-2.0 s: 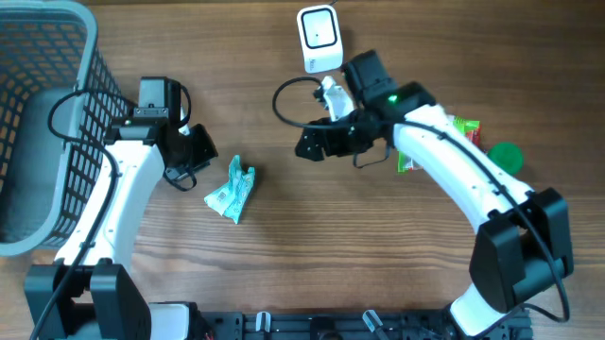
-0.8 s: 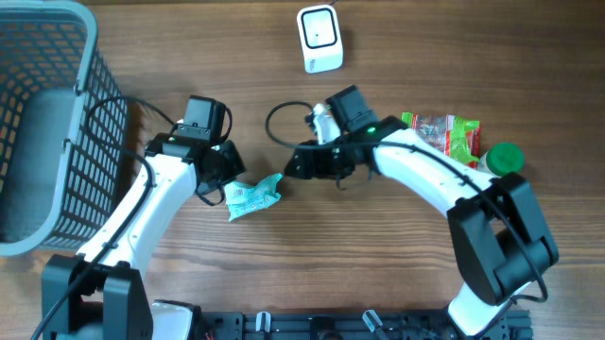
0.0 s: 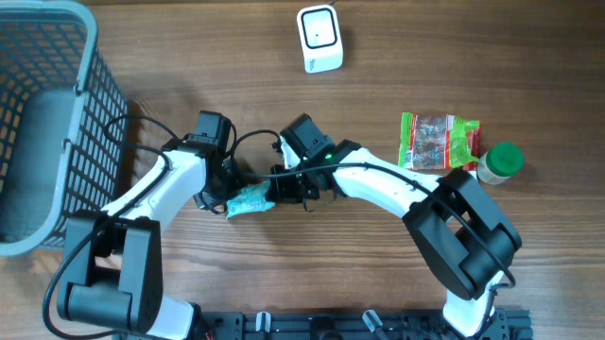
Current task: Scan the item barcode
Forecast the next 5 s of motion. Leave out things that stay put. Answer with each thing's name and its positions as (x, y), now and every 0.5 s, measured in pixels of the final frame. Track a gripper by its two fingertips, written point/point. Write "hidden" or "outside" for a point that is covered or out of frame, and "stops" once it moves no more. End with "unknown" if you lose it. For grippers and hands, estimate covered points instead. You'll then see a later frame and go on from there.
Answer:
teal packet: (251, 198) (270, 199) (285, 195) (300, 191) (312, 187) (315, 187) (317, 188) (315, 186) (312, 184) stops
robot's left gripper: (231, 195)/(231, 195) (253, 181)/(253, 181) (244, 196)/(244, 196) (251, 205)/(251, 205) (283, 171)/(283, 171) (299, 181)/(299, 181) (282, 155)/(282, 155) (285, 158)/(285, 158) (291, 170)/(291, 170) (287, 170)/(287, 170) (300, 179)/(300, 179)
robot's right gripper: (269, 199)/(269, 199) (339, 183)/(339, 183) (289, 202)/(303, 204) (291, 195)/(293, 195) (330, 186)/(331, 186) (332, 186)/(333, 186) (333, 185)/(342, 185) (330, 171)/(353, 171) (329, 195)/(342, 195) (331, 181)/(350, 184) (320, 180)/(333, 183)

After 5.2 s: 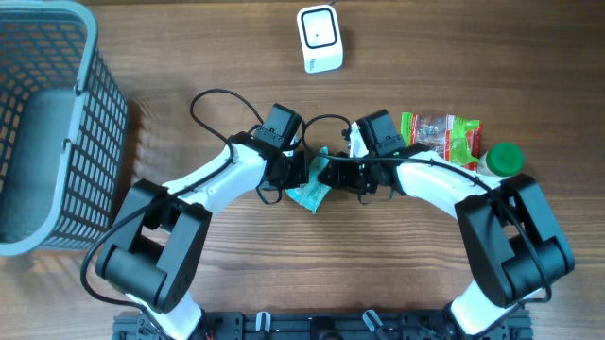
teal packet: (311, 182) (315, 179) (317, 178) (319, 177) (324, 175) (347, 156) (371, 78) (352, 21) (353, 47) (387, 93) (391, 145)
robot's left gripper: (300, 179)/(300, 179) (298, 180)/(298, 180) (302, 174)/(302, 174) (307, 179)/(307, 179) (278, 159)/(279, 159) (191, 127)/(228, 110) (186, 129)/(228, 110) stops
robot's right gripper: (319, 179)/(332, 182) (314, 169)/(334, 173) (323, 151)/(349, 148) (318, 156)/(340, 158) (334, 158)/(335, 158) (355, 139)/(357, 139) (397, 54)/(400, 53) outside (319, 5)/(320, 3) (362, 38)/(365, 36) (391, 143)/(399, 142)

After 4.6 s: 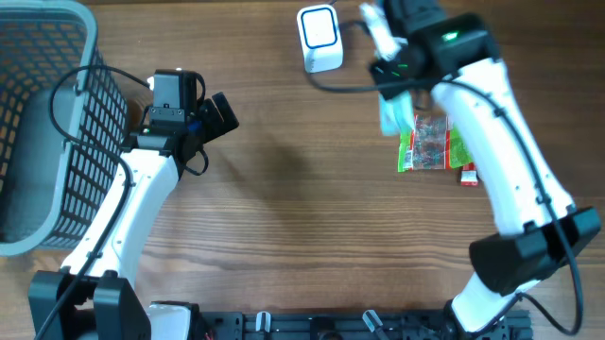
teal packet: (396, 106) (389, 159) (388, 166) stops
robot's right gripper: (396, 83)/(398, 81) (382, 146)/(410, 140) (378, 113)/(423, 104) (375, 95)/(419, 85) (411, 66)/(471, 52) (477, 132)/(557, 112) (452, 176)/(515, 159) (413, 179)/(461, 169) (421, 177)/(471, 171) stops

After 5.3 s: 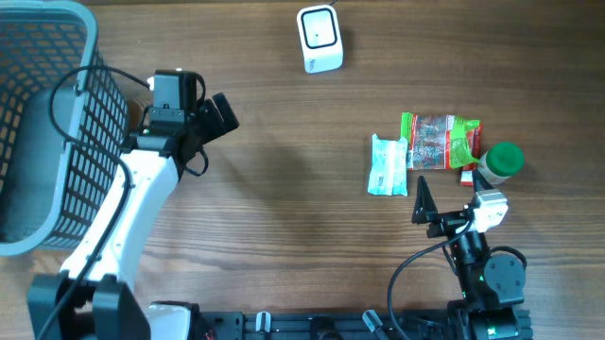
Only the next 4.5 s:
robot's left gripper: (185, 129)/(227, 110) (93, 140)/(148, 118) (85, 225)/(131, 202) (126, 165)/(170, 166) (160, 184)/(197, 174) (160, 179)/(210, 179) stops

